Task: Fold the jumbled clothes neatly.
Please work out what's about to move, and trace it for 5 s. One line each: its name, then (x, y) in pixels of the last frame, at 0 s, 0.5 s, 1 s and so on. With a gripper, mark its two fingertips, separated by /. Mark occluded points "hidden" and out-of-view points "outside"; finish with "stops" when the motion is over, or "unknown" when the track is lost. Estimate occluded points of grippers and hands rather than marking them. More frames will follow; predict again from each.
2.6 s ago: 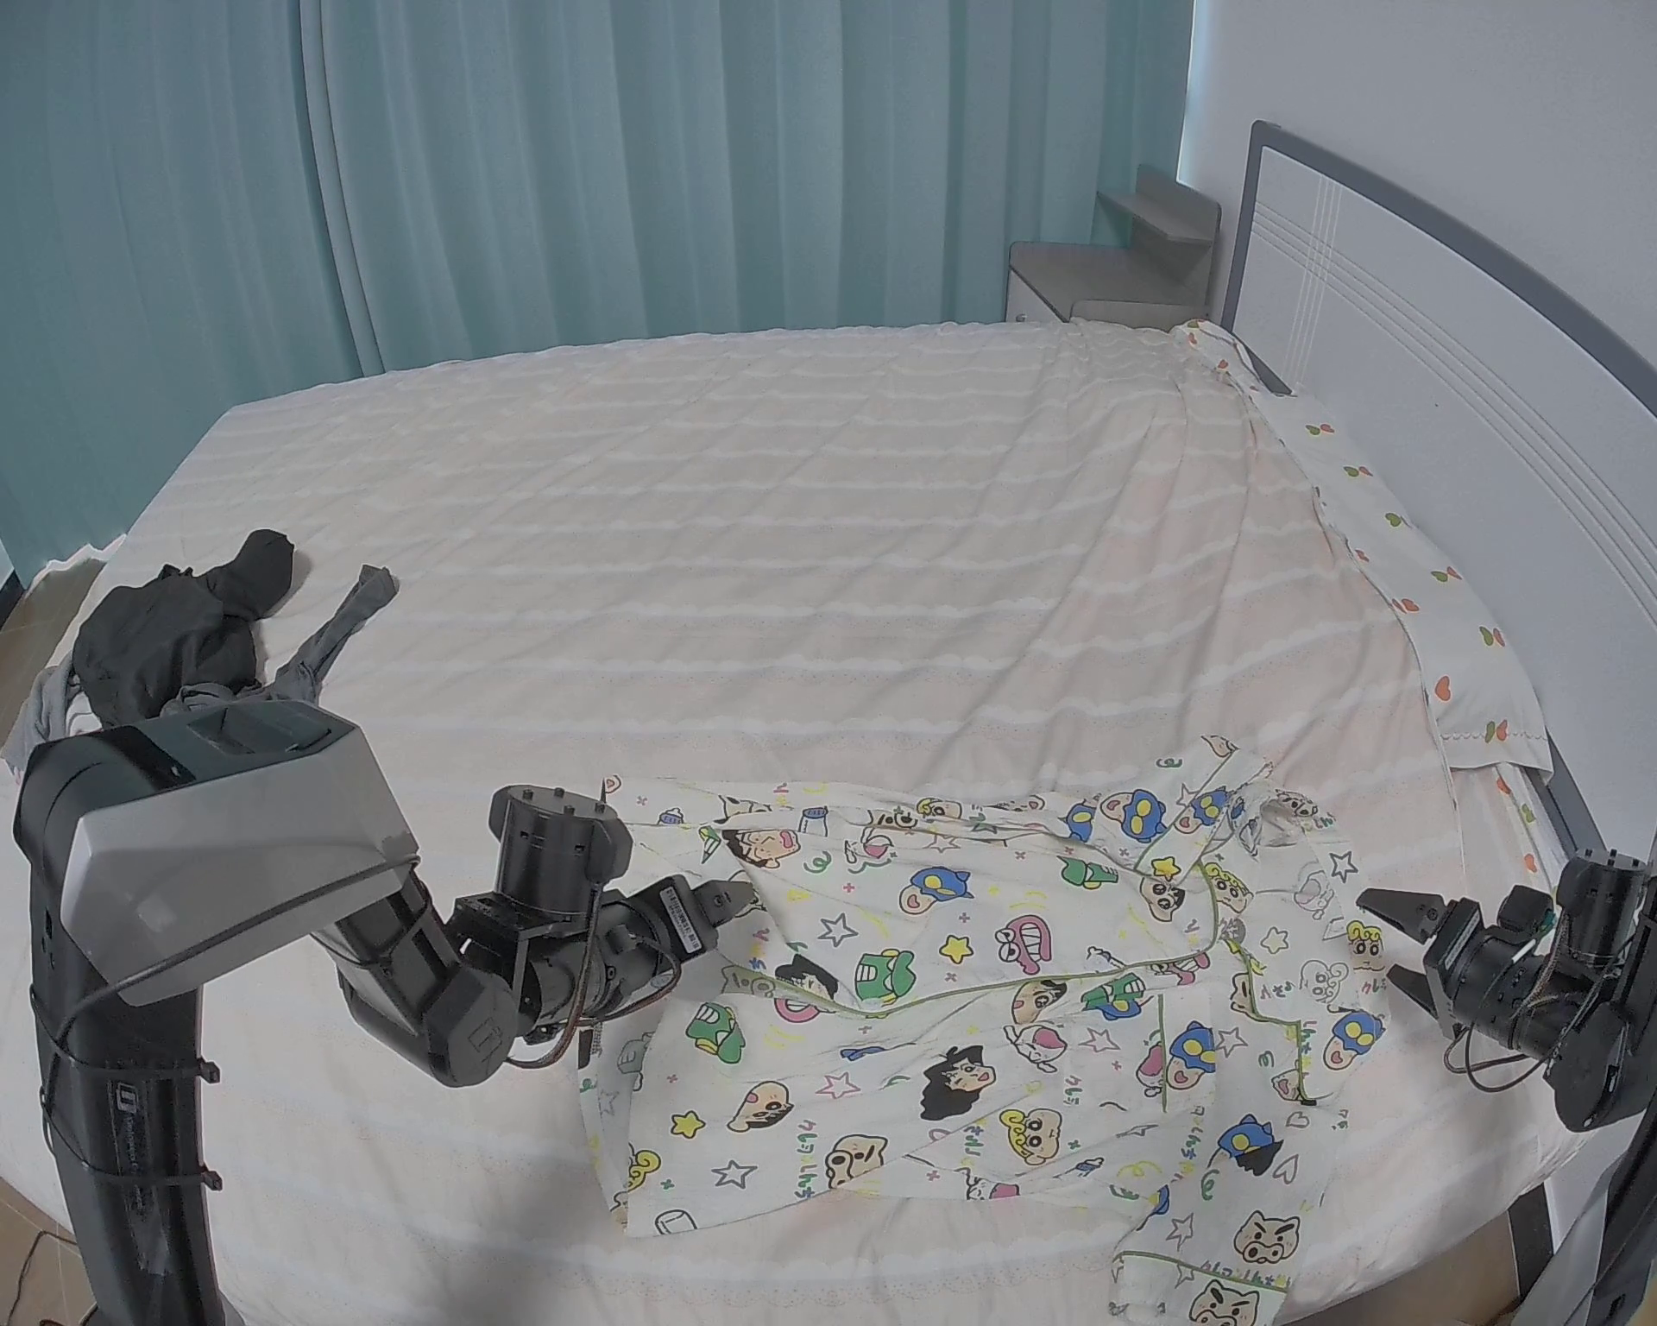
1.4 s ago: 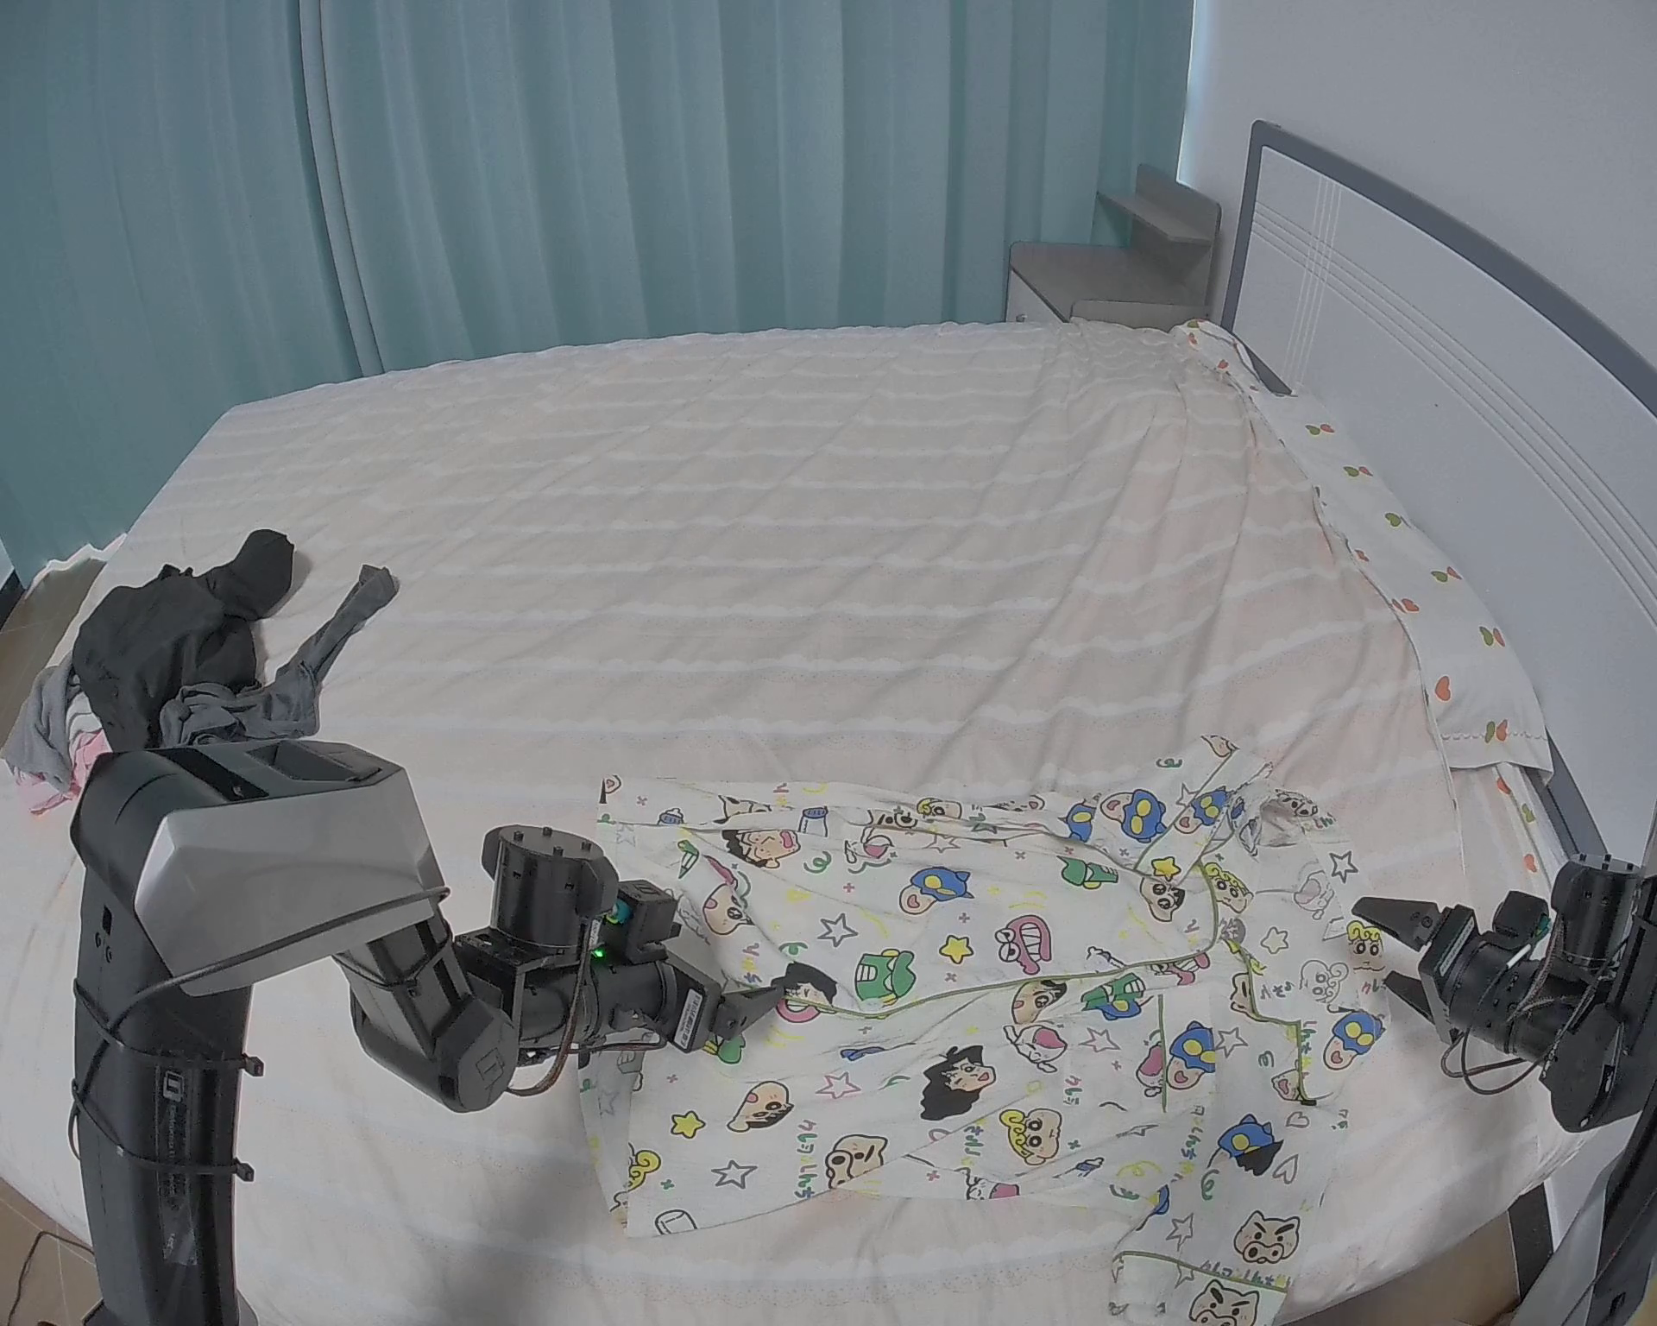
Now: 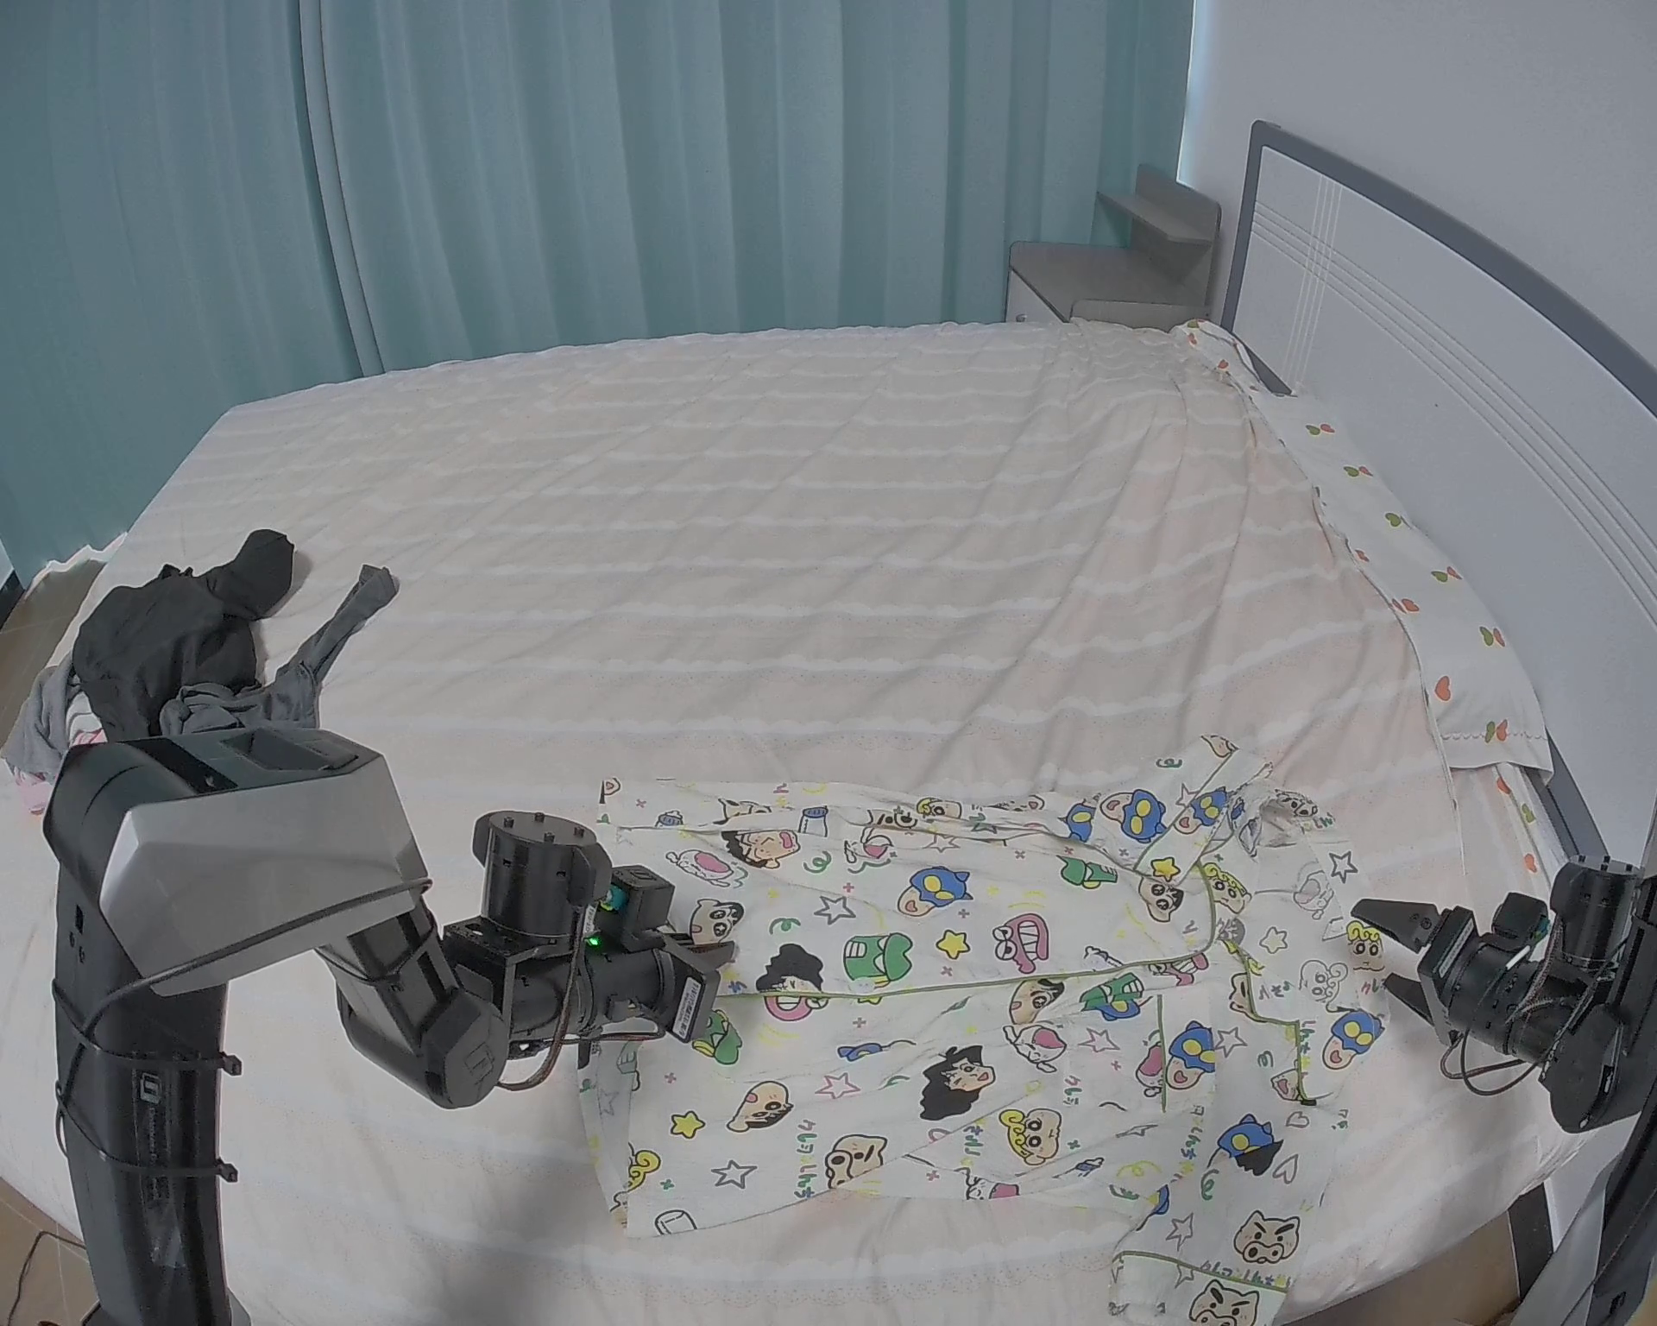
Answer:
robot's left gripper: (717, 936)/(723, 939) (659, 988)/(664, 991) (638, 1041)/(643, 1044) (569, 977)/(677, 1019) (582, 864)/(690, 846) (572, 851)/(677, 834) (633, 819)/(644, 817) (628, 759)/(633, 758) (560, 771)/(655, 742) (522, 848)/(631, 812) (566, 1128)/(698, 1136)

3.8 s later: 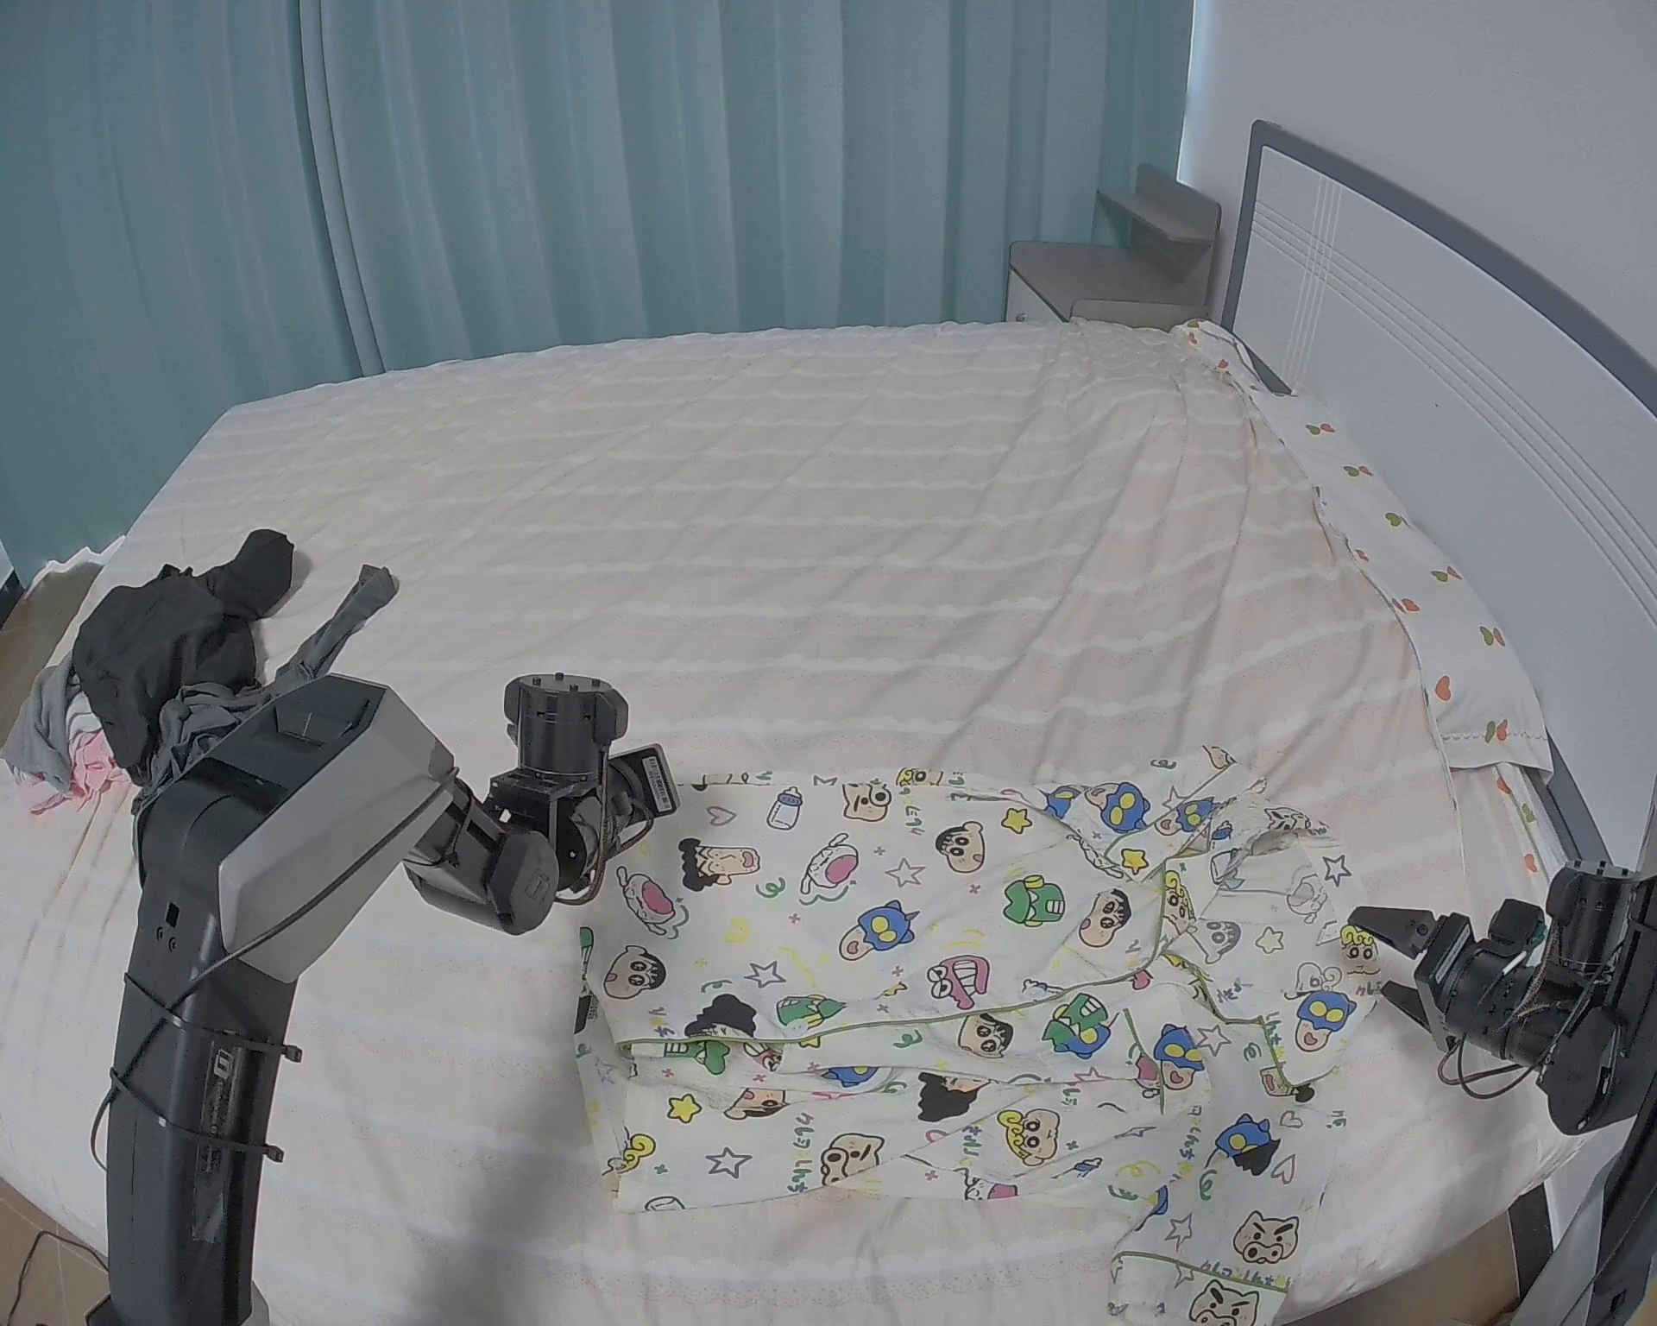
robot's left gripper: (610, 765)/(639, 757) (516, 784)/(618, 748) (557, 1020)/(684, 1007) (592, 1148)/(724, 1164) (619, 1138)/(745, 1164) (620, 1144)/(744, 1168) (675, 1155)/(687, 1157) (626, 1173)/(632, 1174) (590, 1225)/(596, 1226) (552, 1254)/(558, 1255) (572, 1159)/(580, 1159)

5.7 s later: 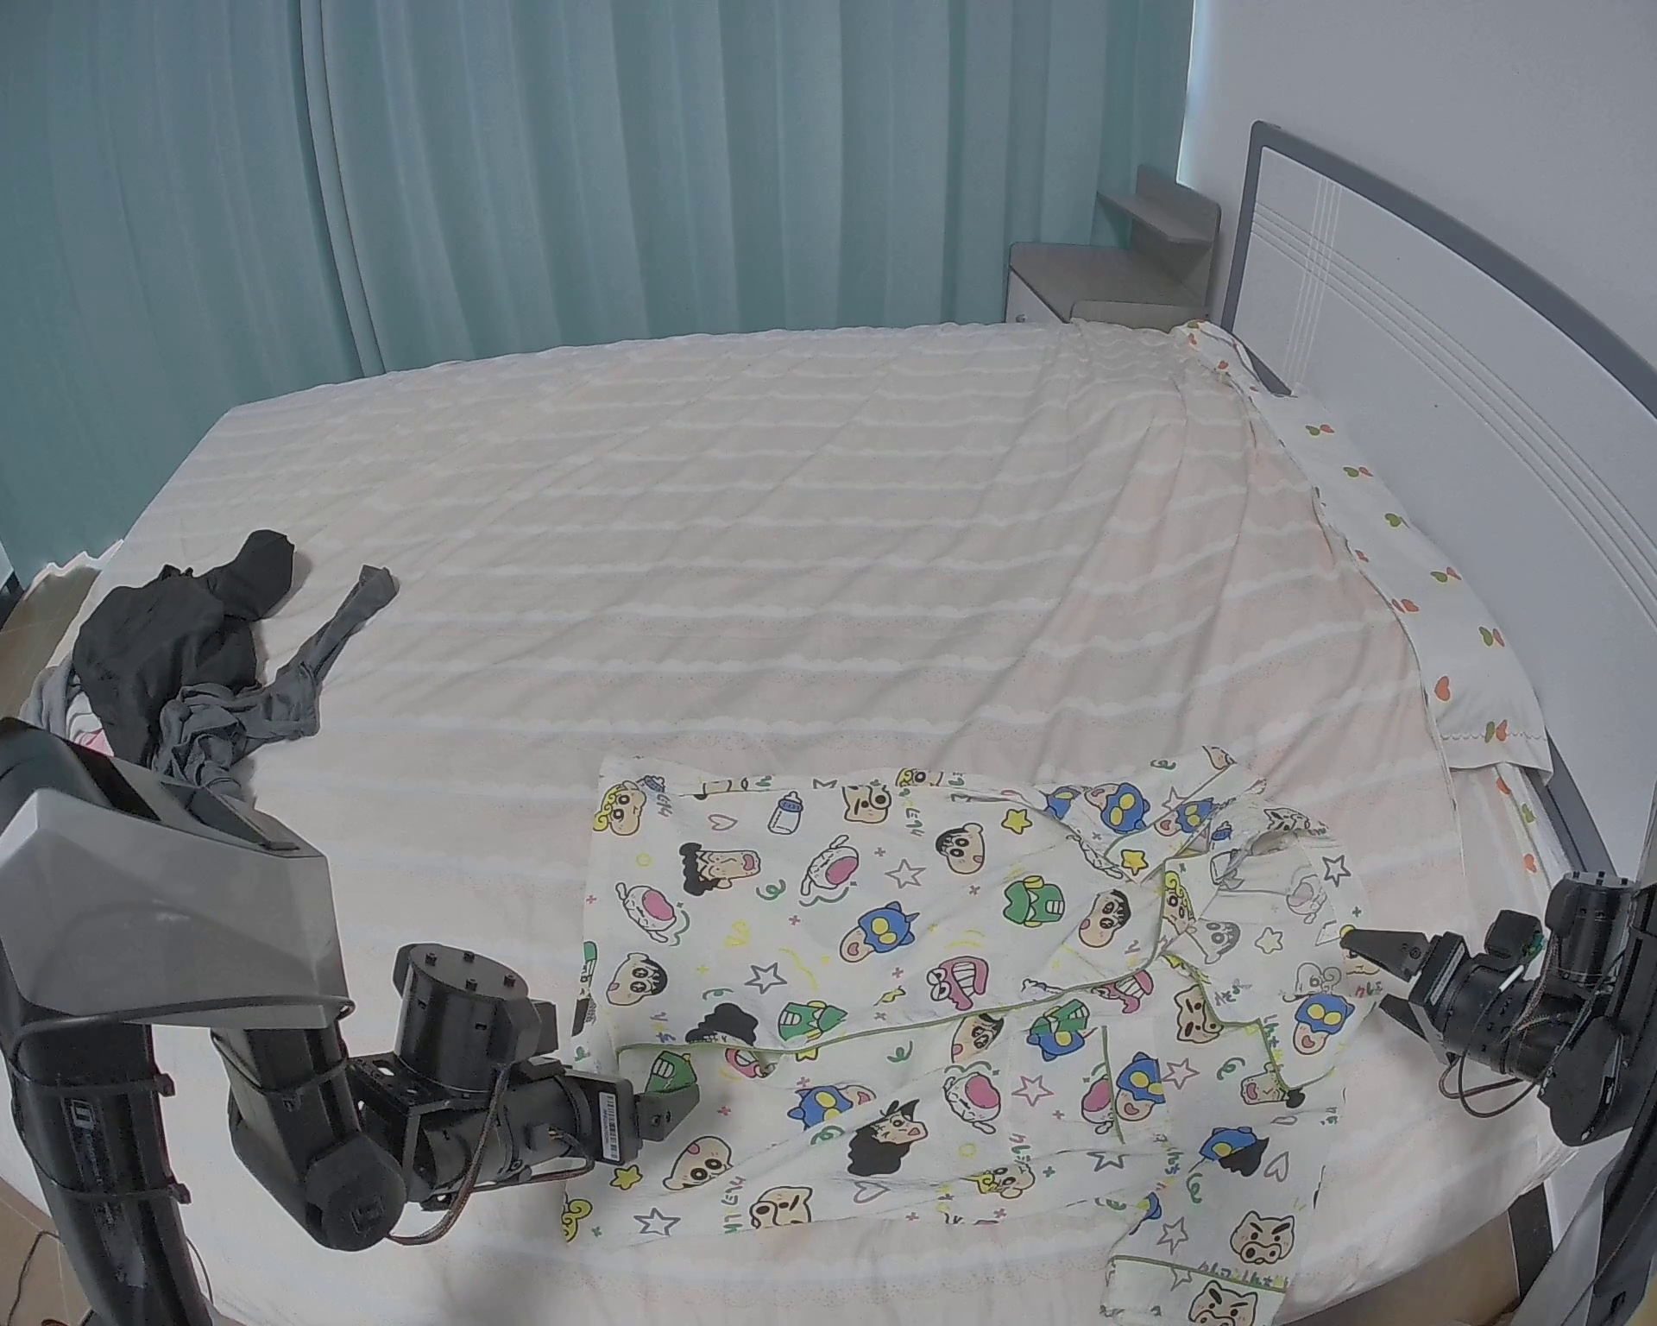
white cartoon-print pajama shirt: (973, 1007) (973, 1007) (969, 1007) (968, 1007) (968, 1007) (968, 977) (965, 902) (963, 886) stops
robot's left gripper: (571, 1069)/(689, 1086) (616, 1081)/(621, 1082) (562, 1072)/(567, 1073) (549, 1070)/(561, 1070) (492, 1099)/(606, 1086) (506, 1134)/(620, 1114) (540, 1165)/(652, 1134) (574, 1131)/(676, 1077) (583, 1074)/(668, 1001) (584, 1077)/(669, 1005) (581, 1090)/(669, 1021)
robot's right gripper: (1350, 929)/(1387, 990) (1346, 934)/(1384, 995) (1347, 934)/(1384, 995) (1347, 934)/(1386, 994) (1350, 921)/(1389, 978) (1325, 1000)/(1384, 1030) (1301, 1061)/(1366, 1078) (1282, 1080)/(1349, 1094) (1231, 1126)/(1306, 1129) (1194, 1164)/(1273, 1158) (1174, 1151)/(1256, 1144)

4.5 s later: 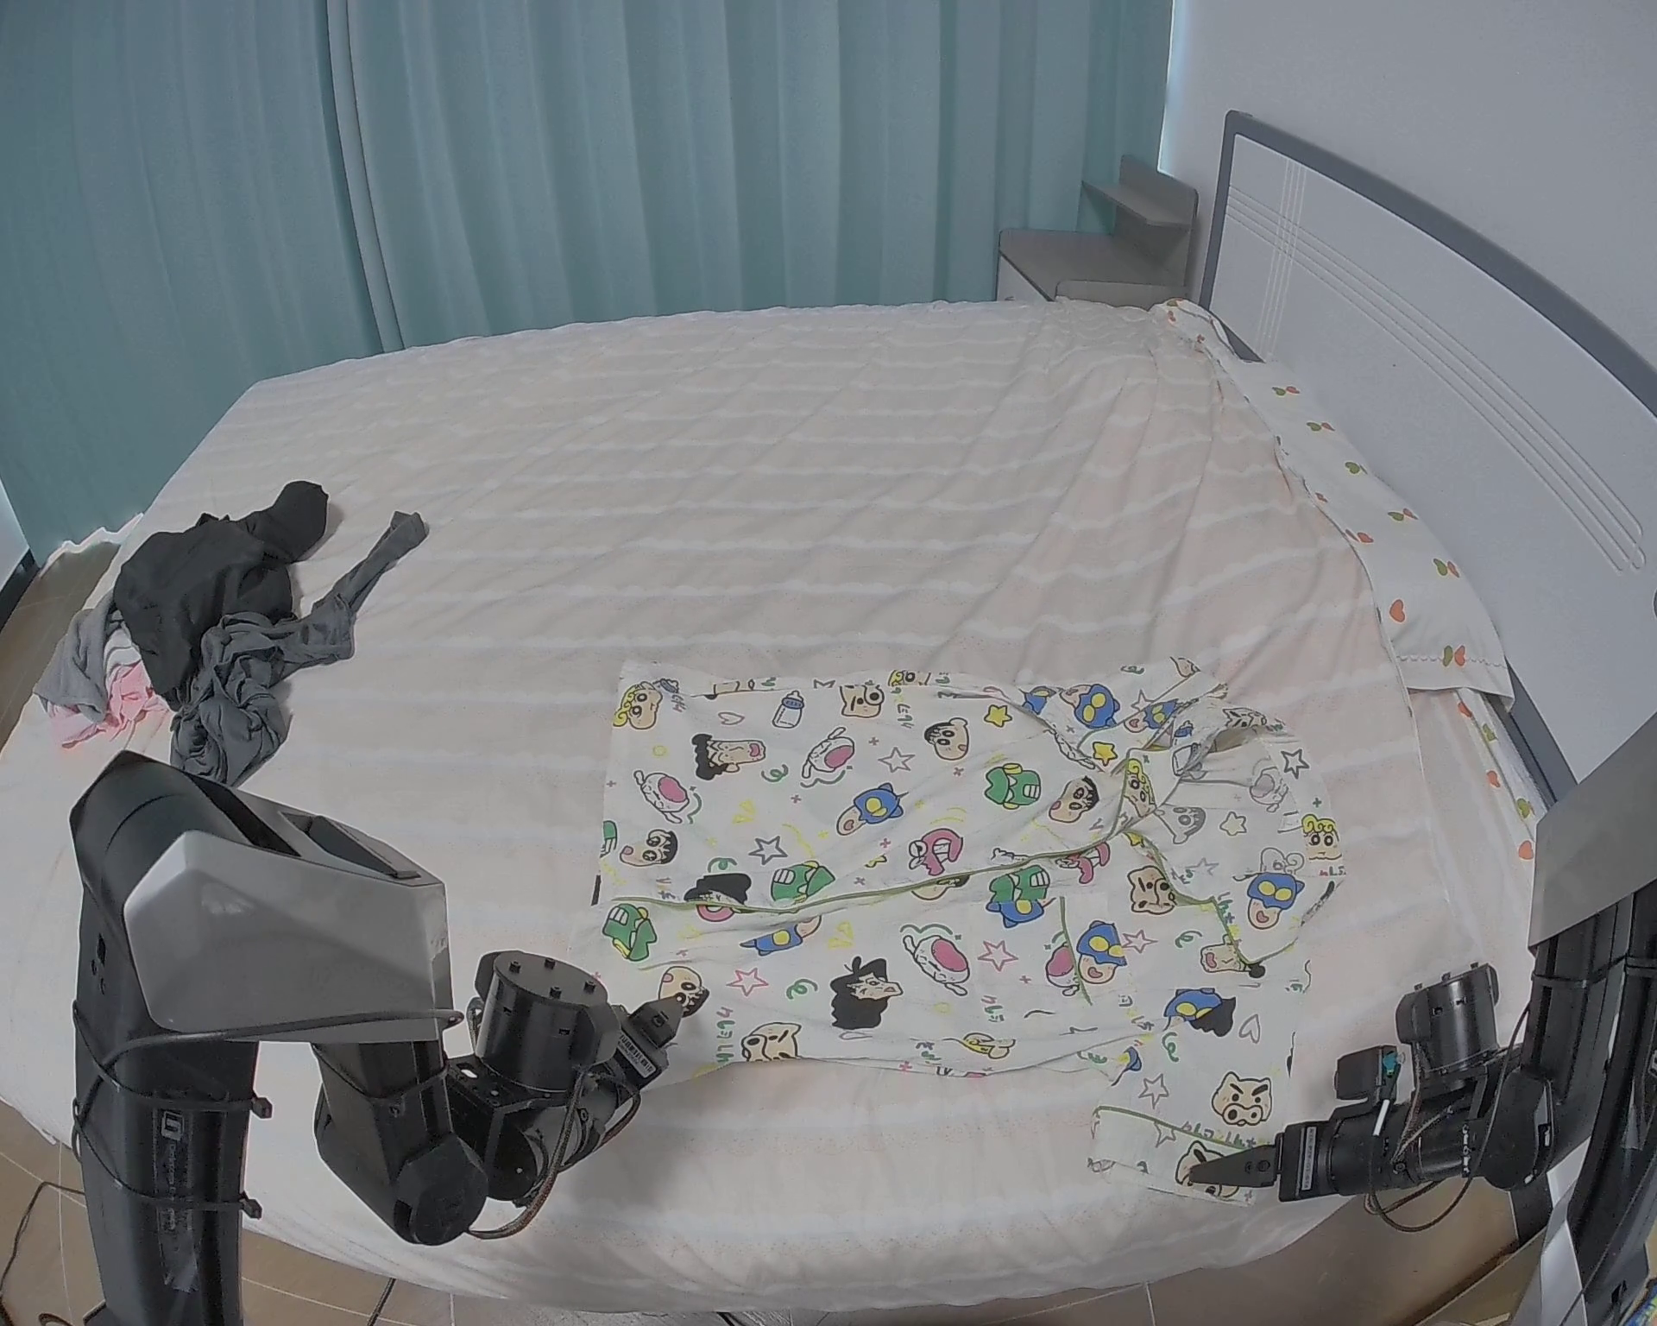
robot's left gripper: (584, 1077)/(669, 1005) (581, 1090)/(669, 1021) (579, 1093)/(667, 1025) (557, 1091)/(649, 1026) (546, 1094)/(638, 1030) (575, 1087)/(661, 1026) (619, 1059)/(623, 1056) (596, 1063)/(600, 1060) (590, 1096)/(594, 1094) (568, 1111)/(572, 1109) (568, 1135)/(572, 1133)
robot's right gripper: (1194, 1164)/(1273, 1158) (1174, 1151)/(1256, 1144) (1200, 1164)/(1215, 1164) (1243, 1189)/(1248, 1189) (1295, 1196)/(1300, 1195) (1296, 1195)/(1300, 1195) (1295, 1195)/(1299, 1195) (1303, 1189)/(1307, 1188) (1316, 1195)/(1320, 1194) (1329, 1199)/(1333, 1198) (1317, 1224)/(1332, 1219)

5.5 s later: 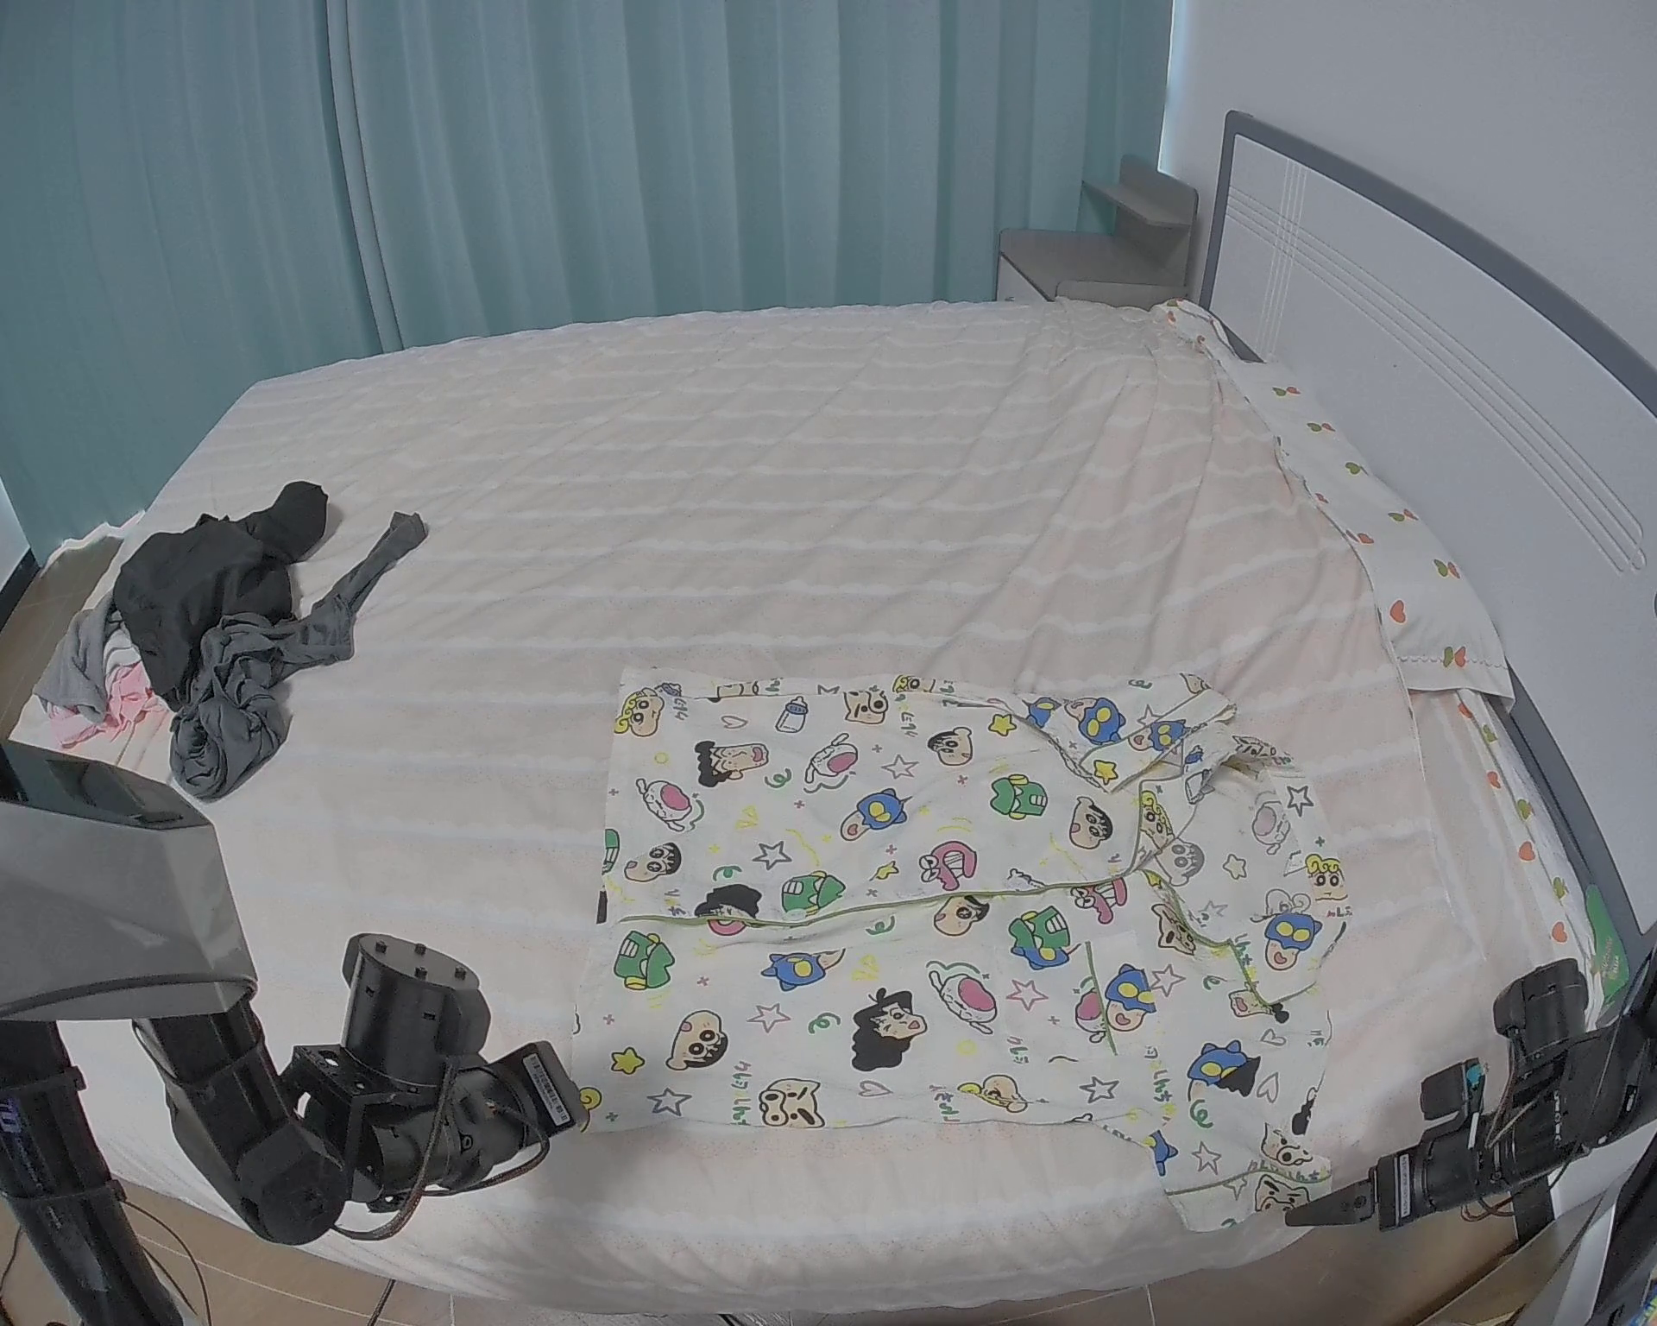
white cartoon-print pajama shirt: (976, 914) (976, 943) (972, 998) (968, 1054) (968, 1052) (968, 1049) (968, 1049) (968, 1049) (970, 1047) stops
robot's right gripper: (1290, 1211)/(1369, 1184) (1298, 1177)/(1374, 1148) (1291, 1147)/(1348, 1129) (1267, 898)/(1294, 976) (1097, 808)/(1168, 876) (1084, 816)/(1163, 880) (1089, 836)/(1168, 899) (1064, 832)/(1146, 894) (1055, 729)/(1128, 801) (1058, 557)/(1129, 629) (1061, 608)/(1143, 662)

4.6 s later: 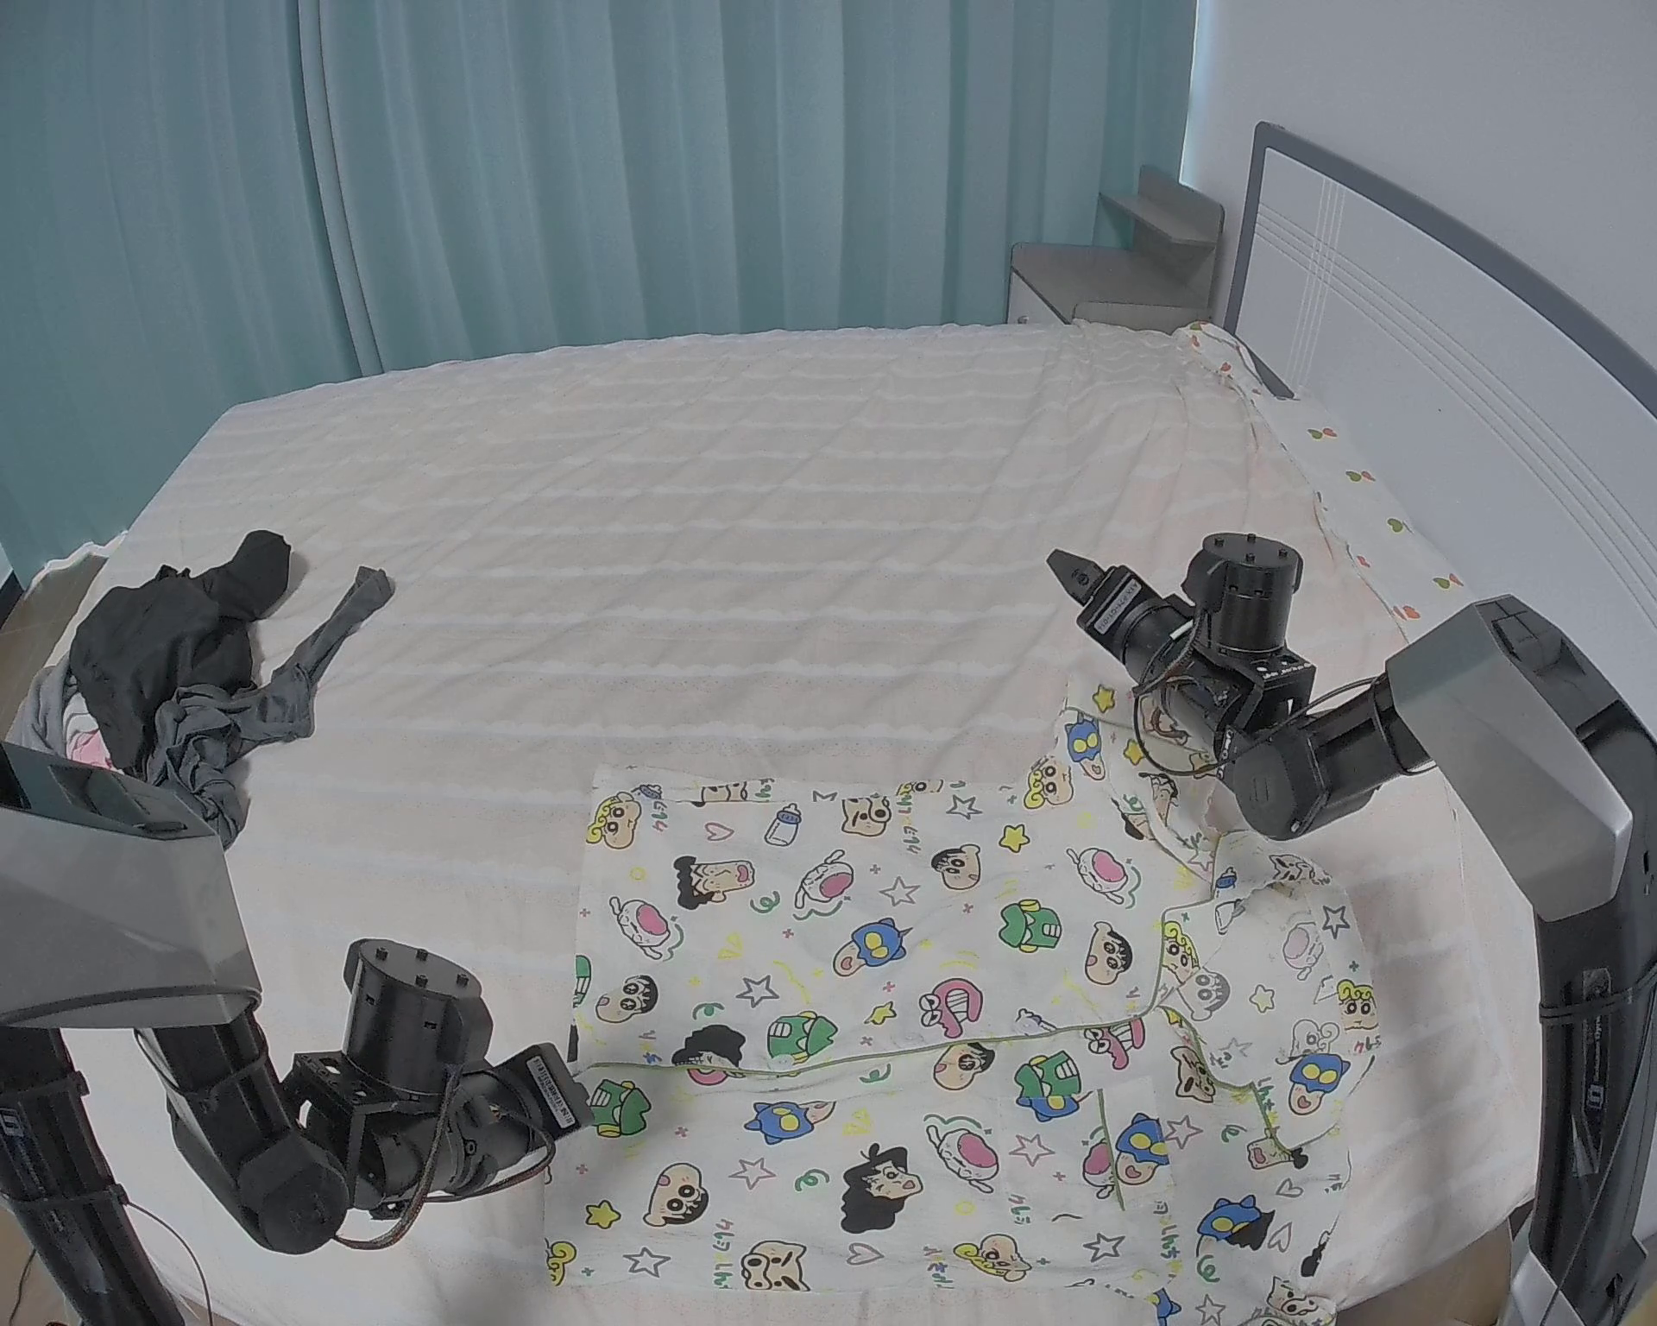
white cartoon-print pajama shirt: (973, 1036) (973, 1036) (973, 1036) (973, 1036) (974, 1035) (977, 1033) (978, 1031) (976, 1033) (976, 1031) (971, 969) (971, 965)
robot's right gripper: (1055, 553)/(1131, 619) (1071, 631)/(1153, 685) (1147, 692)/(1227, 736) (1129, 725)/(1209, 764) (1175, 738)/(1178, 740) (1203, 694)/(1207, 696) (1216, 667)/(1220, 669) (1181, 651)/(1259, 692) (1263, 726)/(1338, 778) (1370, 851)/(1435, 889) (1318, 871)/(1382, 900)

